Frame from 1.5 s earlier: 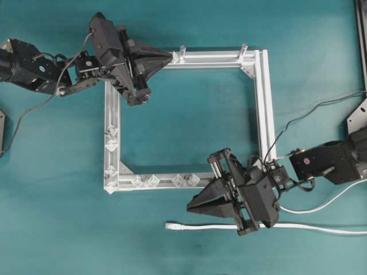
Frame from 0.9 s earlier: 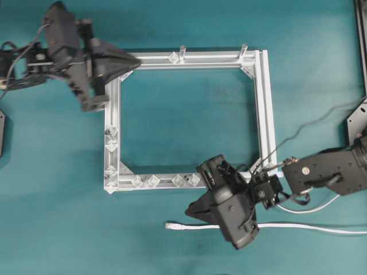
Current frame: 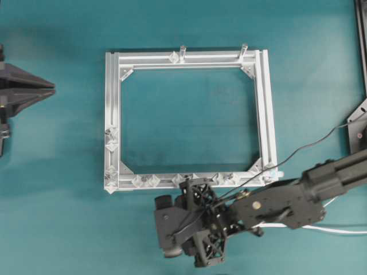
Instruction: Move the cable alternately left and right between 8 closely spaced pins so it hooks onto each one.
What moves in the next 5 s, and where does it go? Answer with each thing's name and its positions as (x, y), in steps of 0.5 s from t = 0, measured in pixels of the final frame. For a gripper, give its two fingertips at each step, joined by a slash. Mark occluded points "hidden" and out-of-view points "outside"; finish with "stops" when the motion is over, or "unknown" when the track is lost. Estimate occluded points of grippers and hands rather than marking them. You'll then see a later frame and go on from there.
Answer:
white cable: (290, 225) (290, 220) (291, 216) (291, 214) (304, 224) (314, 231) (307, 234) (305, 229) (303, 226) (298, 213) (290, 210)
robot's left gripper: (46, 79)/(48, 93) (36, 87)/(37, 100) stops
robot's right gripper: (176, 247)/(173, 218) (172, 246)/(171, 218) (173, 234)/(172, 226) (179, 230)/(179, 222) (213, 221)/(216, 213) (244, 213)/(249, 207) (245, 194)/(252, 191) (245, 178)/(252, 176) (243, 173)/(251, 171) (239, 140)/(247, 138) (218, 132)/(225, 131)

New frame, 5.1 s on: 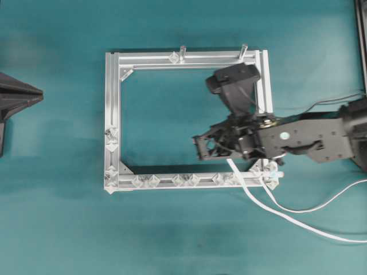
white cable: (289, 210) (288, 208) (287, 206) (287, 204) (286, 203) (283, 202) (276, 200) (270, 198) (266, 195) (265, 195) (272, 199)
robot's right gripper: (212, 133)/(219, 132) (190, 138)/(198, 137) (196, 167)/(203, 165) (198, 175)/(205, 174) (201, 173)/(209, 172) (204, 188)/(212, 186) (211, 210)/(219, 209) (192, 219)/(200, 218) (162, 216)/(170, 216) (160, 206)/(168, 206) (160, 178)/(168, 178)

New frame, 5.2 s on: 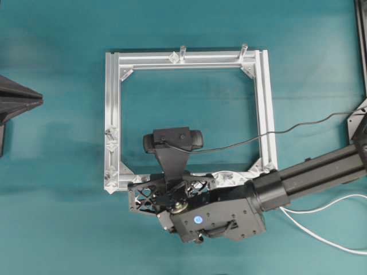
white cable: (273, 199) (273, 199) (273, 199) (272, 197) (270, 195) (267, 194) (265, 194) (264, 194) (264, 195) (259, 194) (252, 192)
robot's right gripper: (159, 176)/(168, 176) (159, 173)/(167, 174) (159, 173)/(167, 174) (157, 151)/(165, 151) (147, 129)/(155, 129) (118, 130)/(126, 130) (115, 140)/(123, 140) (118, 172)/(126, 172) (118, 177)/(126, 177) (118, 177)/(127, 177) (117, 179)/(125, 179)

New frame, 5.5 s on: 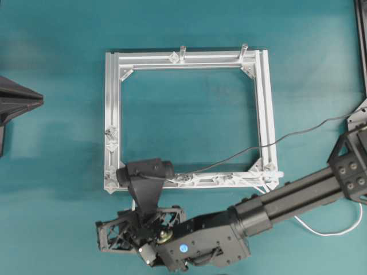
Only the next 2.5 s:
white cable: (245, 190) (242, 189) (237, 188) (237, 184) stops
robot's right gripper: (121, 216)/(130, 215) (88, 201)/(97, 200) (65, 190)/(74, 189) (63, 152)/(72, 151) (64, 143)/(72, 142) (65, 144)/(73, 143)

